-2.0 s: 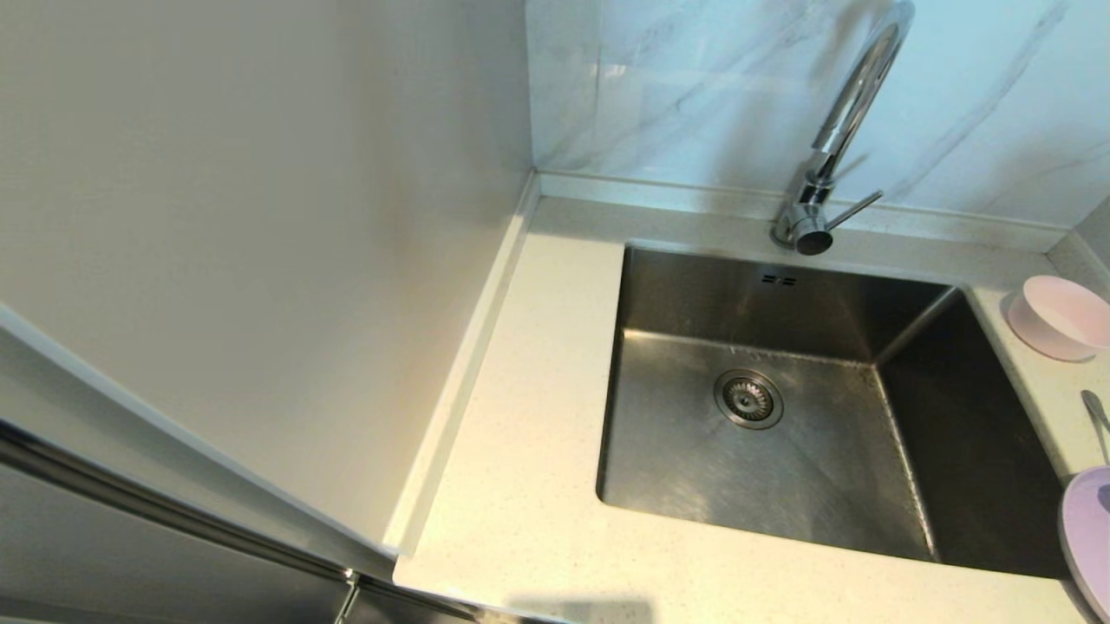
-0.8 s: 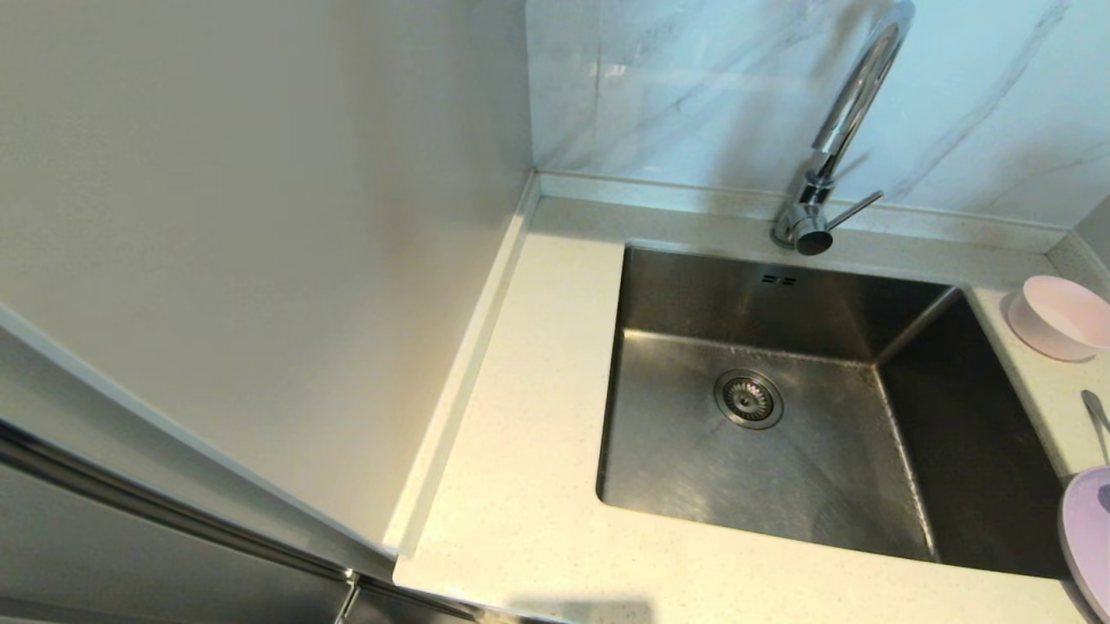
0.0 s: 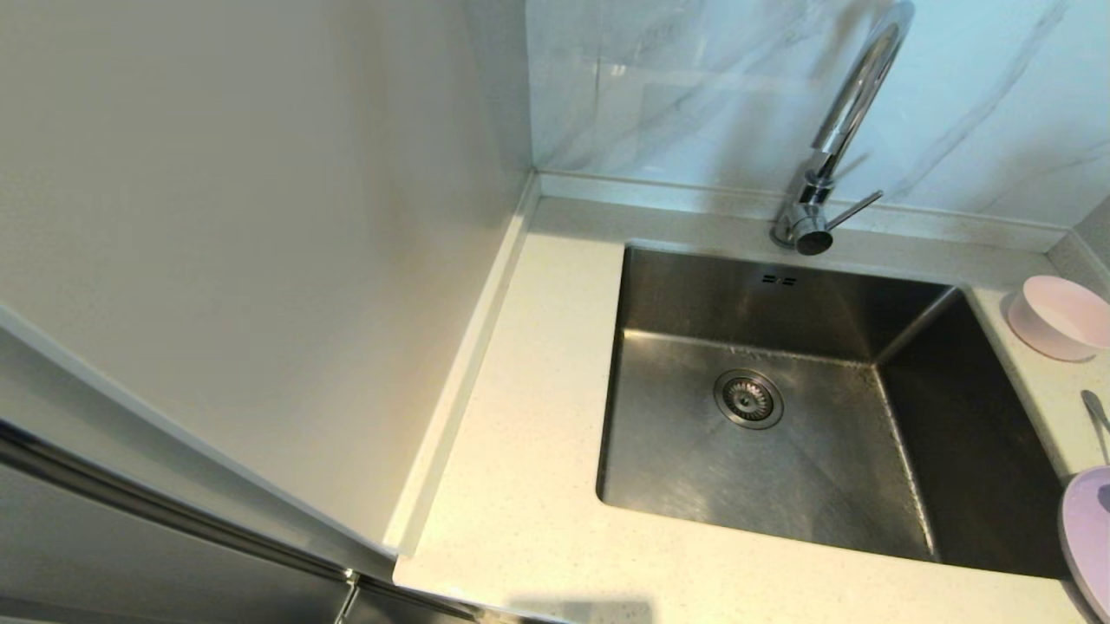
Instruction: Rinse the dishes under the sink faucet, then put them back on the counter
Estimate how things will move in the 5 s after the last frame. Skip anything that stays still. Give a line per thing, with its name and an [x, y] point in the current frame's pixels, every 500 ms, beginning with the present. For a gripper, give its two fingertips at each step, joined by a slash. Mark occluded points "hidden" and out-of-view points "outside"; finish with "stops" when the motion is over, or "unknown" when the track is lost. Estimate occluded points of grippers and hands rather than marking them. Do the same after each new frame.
robot's right gripper: outside outside outside outside outside outside outside outside outside [1034, 231]/[1037, 231] [966, 269]/[969, 270]

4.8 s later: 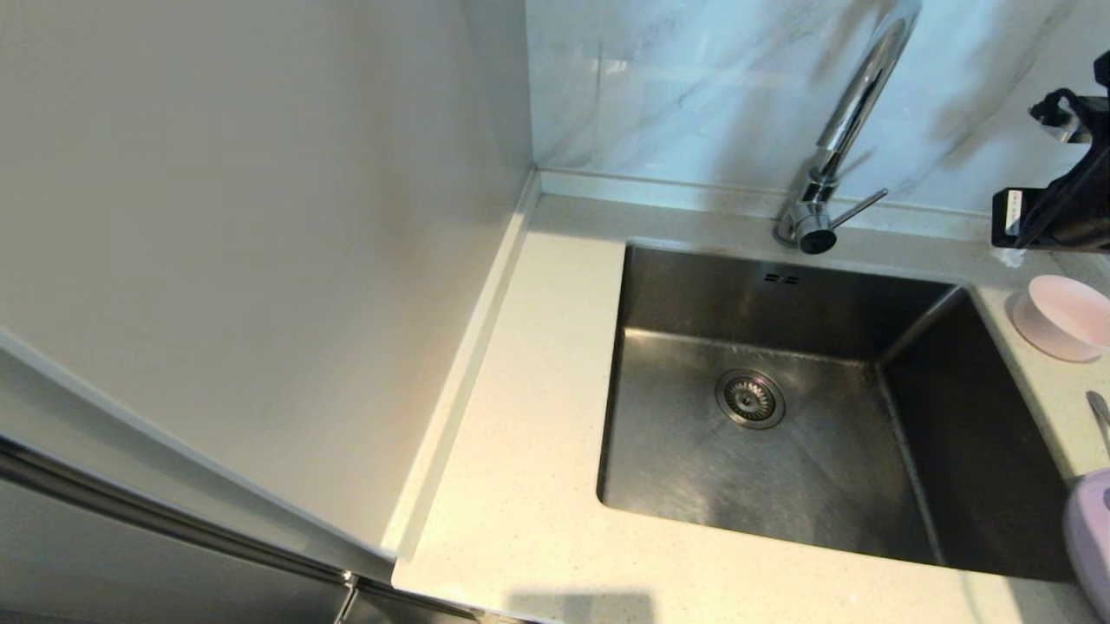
robot's right gripper: [998, 247]/[1000, 247] [935, 260]/[937, 261] [928, 200]/[929, 201] [923, 169]/[925, 169] [901, 183]/[902, 184] [886, 165]/[888, 165] [875, 179]/[876, 179] [876, 203]/[877, 203] [890, 201]/[891, 201] [968, 182]/[970, 183] [1094, 281]/[1096, 281]

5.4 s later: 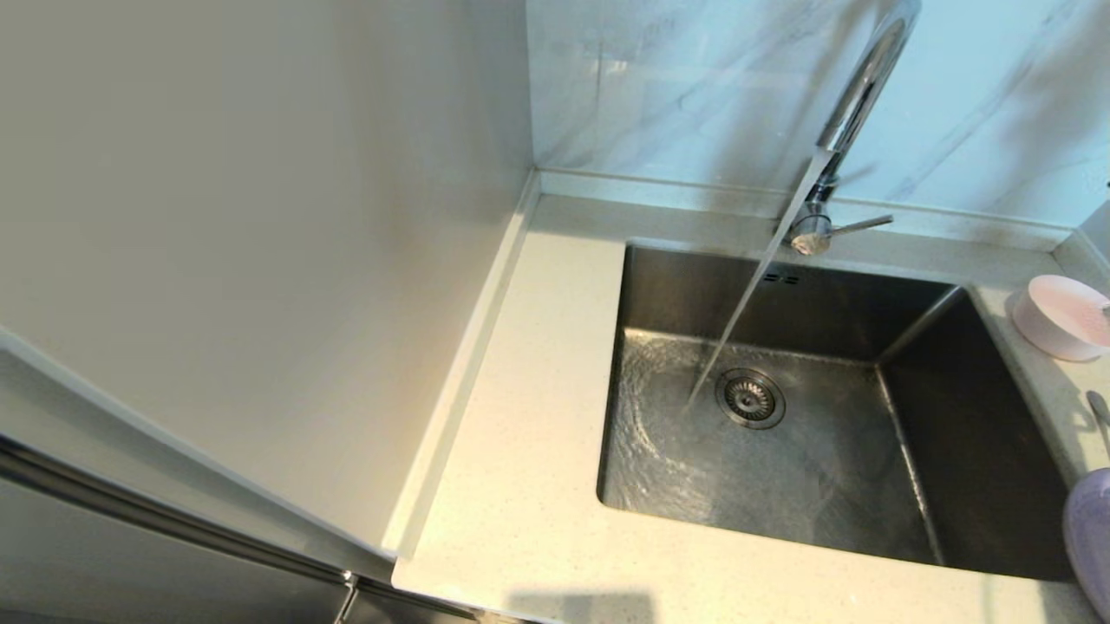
robot's right gripper: outside [1061, 329]/outside [1033, 337]/[1108, 324] [1011, 325]/[1092, 316] [1024, 326]/[1099, 318] [1018, 325]/[1091, 311] [1006, 334]/[1073, 310] [997, 342]/[1063, 317] [1002, 348]/[1070, 324] [1003, 345]/[1072, 320] [1010, 340]/[1067, 320]

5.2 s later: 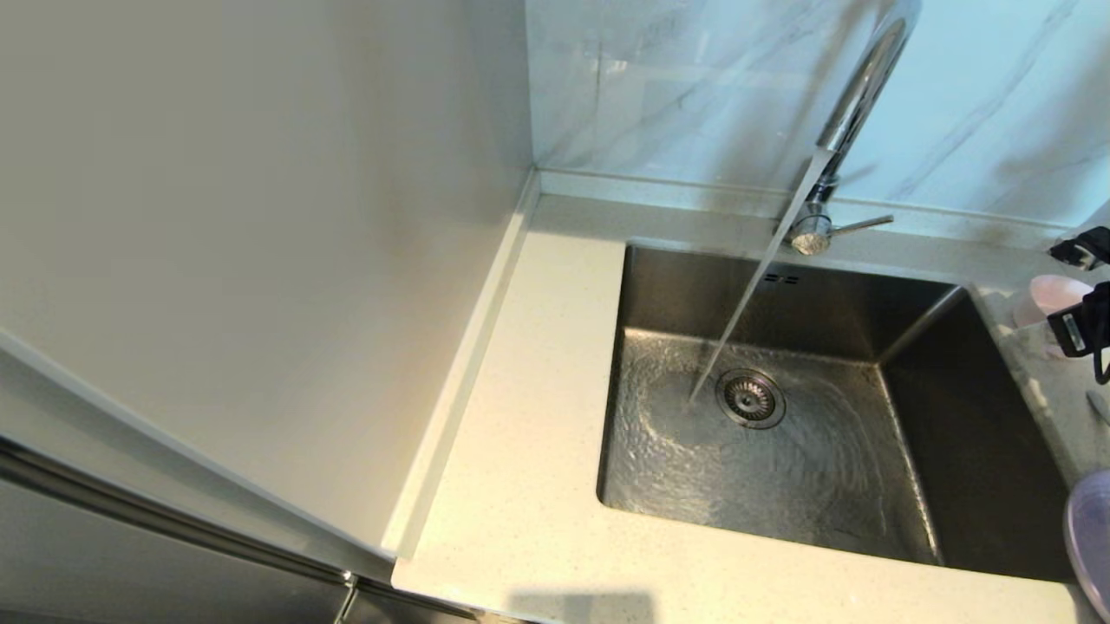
pink bowl: [1061, 317] [1047, 315] [1033, 312] [991, 315] [896, 329] [858, 320] [829, 307] [798, 281] [779, 271] [790, 275] [828, 286]
robot's right gripper: [1018, 337]/[1060, 322] [1038, 333]/[1039, 333] [1032, 323]/[1034, 323] [963, 319]/[964, 318] [896, 346]/[896, 344] [843, 367]/[843, 365] [799, 316]/[799, 314] [764, 281]/[766, 280] [746, 275]/[747, 274] [762, 280]/[763, 279] [788, 291]/[789, 290]

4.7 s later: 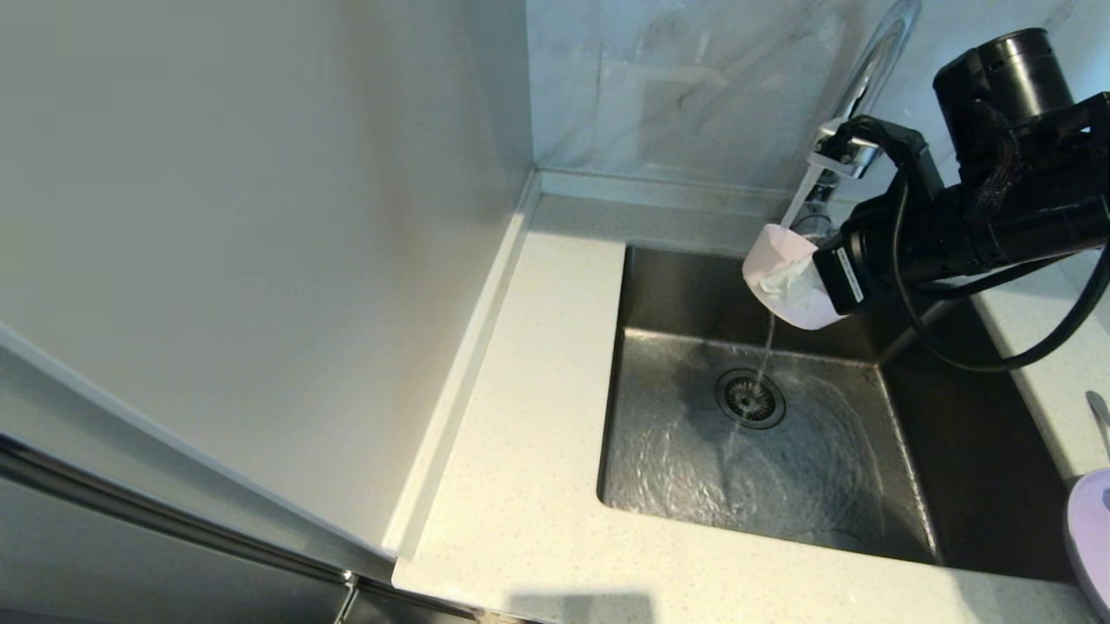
pink bowl: [796, 277] [844, 290] [870, 307] [891, 324] [912, 341] [921, 328] [976, 311] [1058, 299] [1074, 301] [1065, 306] [1058, 306]
robot's right gripper: [768, 280]/[769, 280] [804, 295]/[805, 295] [861, 286]/[862, 286] [865, 246]/[866, 247] [895, 276]/[895, 279] [905, 256]/[905, 258] [943, 291]/[944, 292] [1030, 310]/[1031, 309] [1033, 316]/[1035, 315] [1022, 321]/[1024, 321] [1011, 315]/[1023, 309]

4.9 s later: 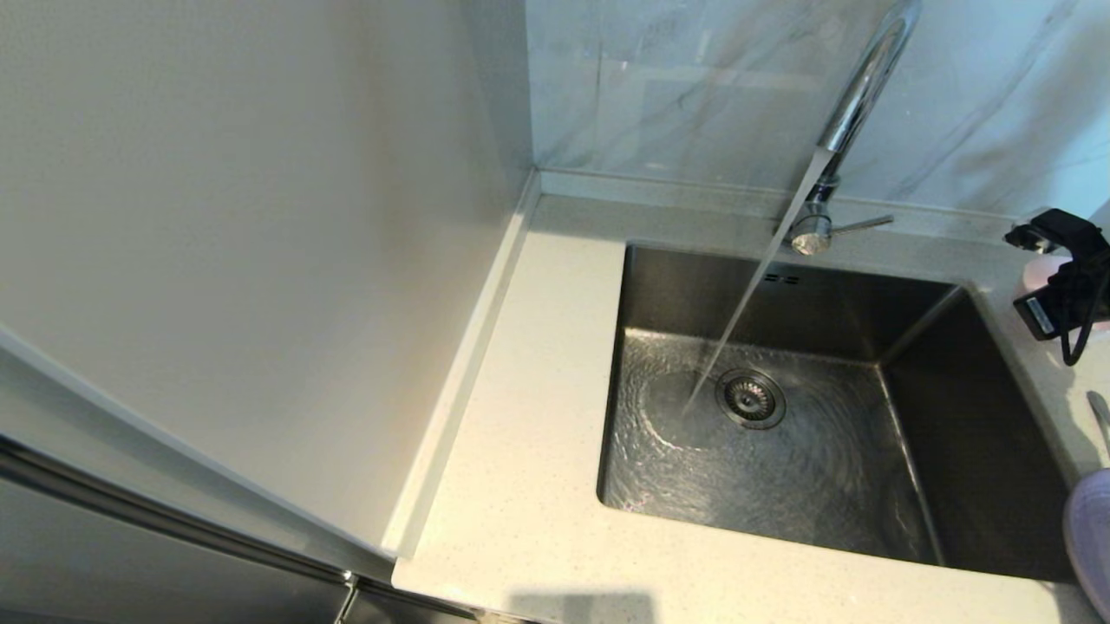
robot's right gripper: [1017, 313]/[1019, 312] [994, 314]/[1040, 298] [1009, 268]/[1080, 249] [1088, 337]/outside outside [1086, 395]/outside [1089, 426]/outside [1080, 434]/outside [1077, 440]/outside [1099, 447]/outside outside

